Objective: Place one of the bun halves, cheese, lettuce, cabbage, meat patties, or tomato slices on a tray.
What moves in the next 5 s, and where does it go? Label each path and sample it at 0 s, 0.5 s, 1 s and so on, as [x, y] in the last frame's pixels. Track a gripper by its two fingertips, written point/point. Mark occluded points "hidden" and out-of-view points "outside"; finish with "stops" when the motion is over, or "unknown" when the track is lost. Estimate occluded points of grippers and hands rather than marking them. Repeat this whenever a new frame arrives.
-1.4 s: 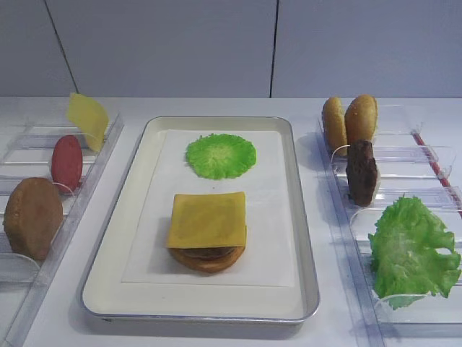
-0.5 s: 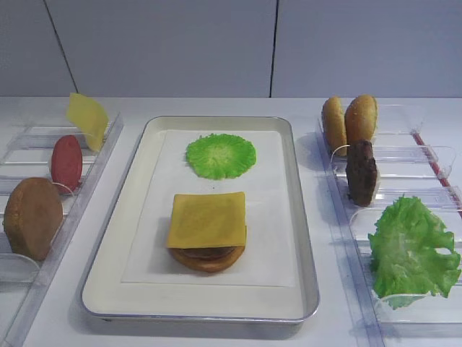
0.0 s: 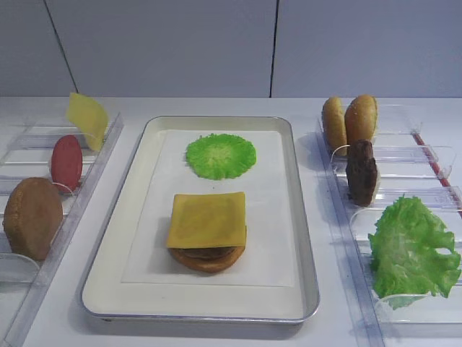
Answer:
sesame top bun half: [334, 126] [334, 126] [334, 126] [334, 126] [334, 126] [334, 126] [334, 126] [335, 126] [335, 126] [335, 122] [330, 103]
robot's right gripper: outside [399, 63]/[424, 42] [266, 55]/[291, 34] [304, 82]/[335, 70] [301, 77]/[339, 67] [308, 103]/[343, 95] [316, 108]/[350, 103] [312, 115]/[339, 112] [319, 113]/[337, 110] [320, 113]/[337, 111] [315, 88]/[331, 87]

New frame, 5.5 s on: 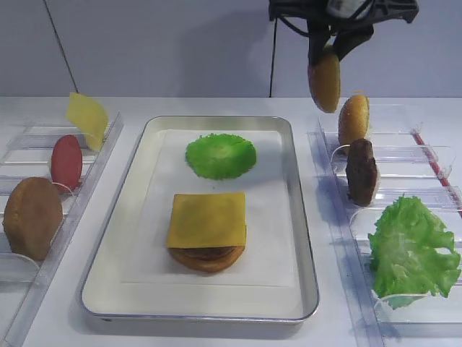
sesame top bun half: [324, 79] [314, 97] [292, 122] [251, 155] [215, 194] [196, 212] [200, 210] [206, 199] [206, 200] [204, 208] [203, 210]
robot's right gripper: [306, 59]/[324, 59] [301, 54]/[321, 57] [292, 114]/[311, 120] [252, 161]/[267, 171] [222, 167]/[234, 179] [200, 177]/[211, 188] [210, 181]/[219, 192] [216, 170]/[225, 182] [216, 172]/[225, 184] [212, 181]/[221, 193] [214, 182]/[223, 193]

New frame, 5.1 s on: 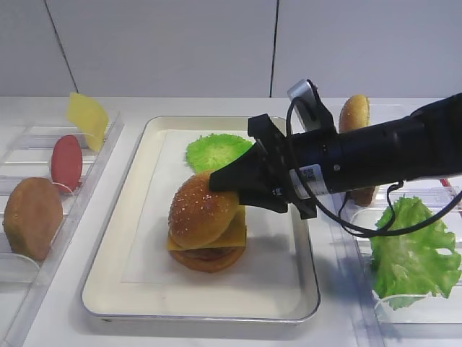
robot's right gripper: [214, 182]/[224, 192] [215, 177]/[237, 198] [218, 185]/[243, 195] [229, 184]/[252, 179] [274, 108]/[300, 99] [329, 64]/[360, 53] [416, 46]/[454, 32] outside/[451, 48] outside stops

